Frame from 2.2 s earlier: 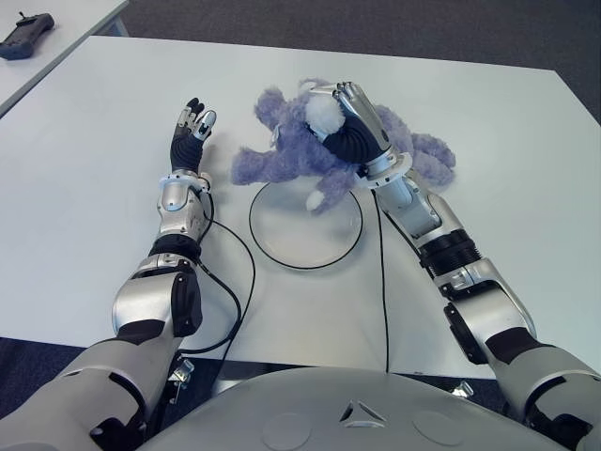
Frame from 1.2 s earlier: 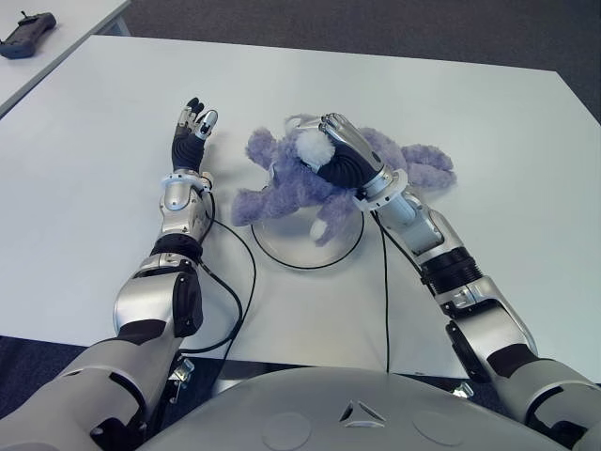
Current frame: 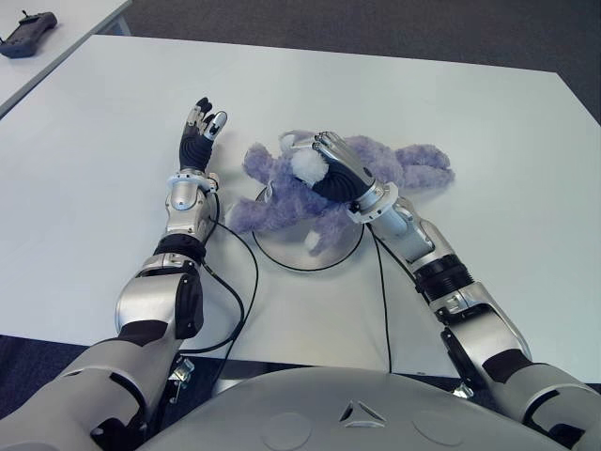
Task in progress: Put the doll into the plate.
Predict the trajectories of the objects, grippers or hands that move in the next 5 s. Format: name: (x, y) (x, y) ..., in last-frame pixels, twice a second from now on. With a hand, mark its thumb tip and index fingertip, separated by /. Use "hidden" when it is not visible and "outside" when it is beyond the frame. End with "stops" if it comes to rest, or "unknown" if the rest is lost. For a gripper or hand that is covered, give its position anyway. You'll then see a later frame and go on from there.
white plate with dark rim: (307, 223) (303, 218) (300, 214) (297, 210) (298, 209) (299, 209) (300, 209) (298, 206) stops
left robot hand: (224, 114)/(209, 104) (227, 115)/(212, 106) (230, 117)/(215, 108) (233, 119)/(218, 110) stops
right robot hand: (296, 181)/(290, 148) (289, 184)/(281, 151) (282, 187)/(273, 154) (276, 190)/(265, 156) (273, 191)/(261, 157) (273, 202)/(253, 161) (269, 218)/(245, 162) (263, 216)/(249, 154) (261, 212)/(251, 147) stops

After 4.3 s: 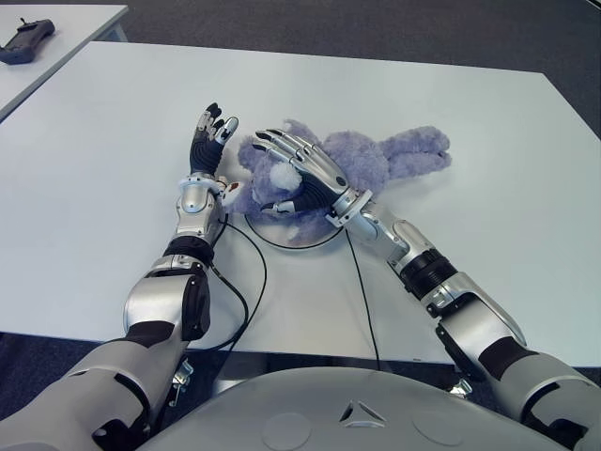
right robot hand: (261, 210)/(252, 146) (262, 210)/(253, 145) (265, 216)/(256, 145) (267, 216)/(258, 145) (268, 212)/(259, 139) (269, 208)/(260, 133) (271, 199)/(262, 124) (272, 191)/(265, 115) (273, 181)/(266, 104) (274, 168)/(266, 84) (277, 155)/(269, 67)

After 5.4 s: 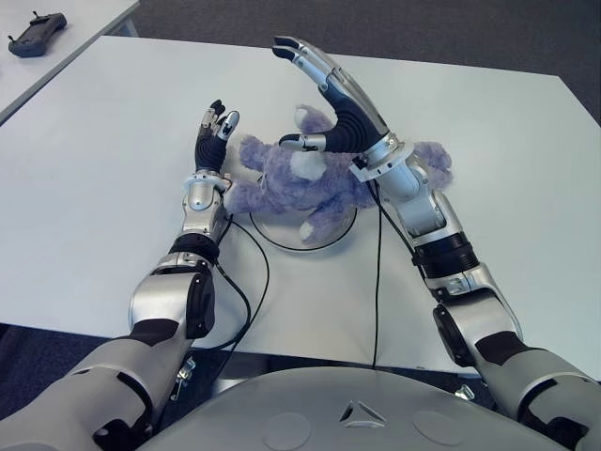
right robot hand: (279, 142)/(272, 50) (291, 120)/(291, 24) (318, 80)/(341, 4) (356, 51)/(384, 0) (370, 45)/(399, 6) (385, 47)/(414, 4) (400, 52)/(429, 5) (412, 56)/(440, 13) (422, 51)/(451, 15) (411, 65)/(438, 38) (401, 77)/(428, 57)

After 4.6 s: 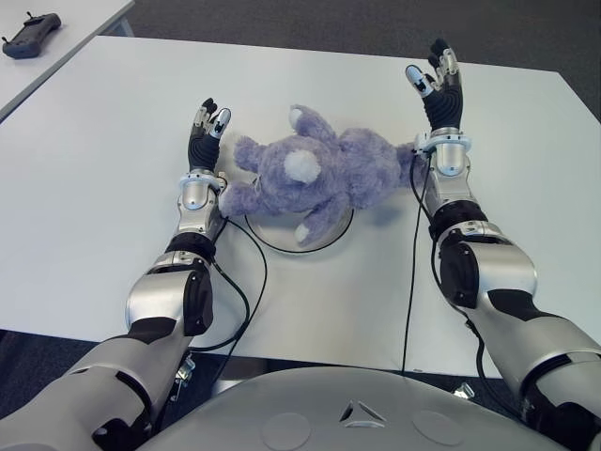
purple plush rabbit doll: (325, 174) (322, 175) (319, 175) (315, 175) stops
white plate with dark rim: (300, 207) (295, 208) (290, 209) (282, 212) (278, 213) stops
right robot hand: (408, 69)/(434, 44) (400, 79)/(426, 60) (392, 89)/(419, 75) (385, 103)/(410, 93) (383, 112)/(407, 101) (383, 114)/(407, 100) (384, 114)/(407, 99) (383, 114)/(407, 99) (381, 115)/(406, 99) (375, 119)/(402, 100) (366, 123)/(397, 101)

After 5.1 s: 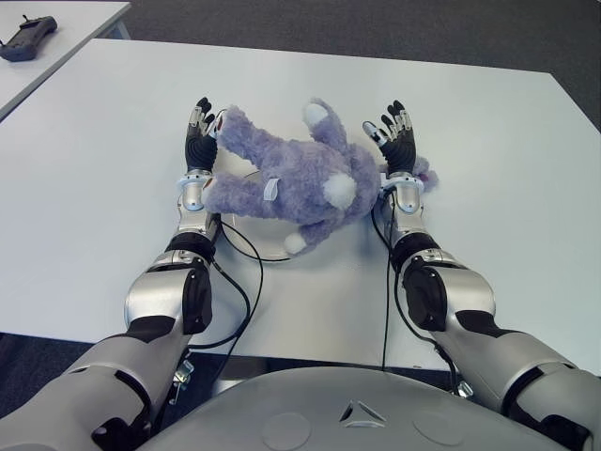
right robot hand: (364, 124)/(396, 101) (362, 126)/(395, 102) (360, 127)/(393, 102) (361, 127)/(393, 102) (367, 119)/(400, 92) (370, 108)/(405, 73) (370, 97)/(406, 51) (371, 88)/(407, 32) (373, 87)/(408, 30) (375, 85)/(410, 28) (379, 86)/(415, 34)

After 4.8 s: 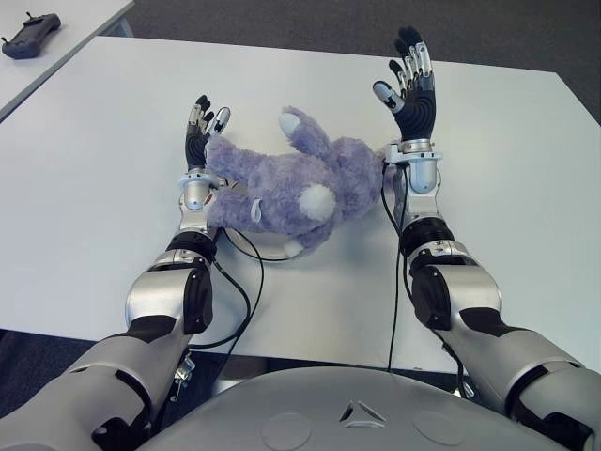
right robot hand: (376, 85)/(410, 27) (385, 88)/(421, 43) (393, 92)/(430, 60) (399, 97)/(434, 72) (414, 98)/(446, 82) (427, 102)/(456, 93) (439, 106)/(466, 103) (448, 111)/(471, 115) (443, 112)/(467, 116) (422, 113)/(444, 115) (405, 116)/(428, 111)

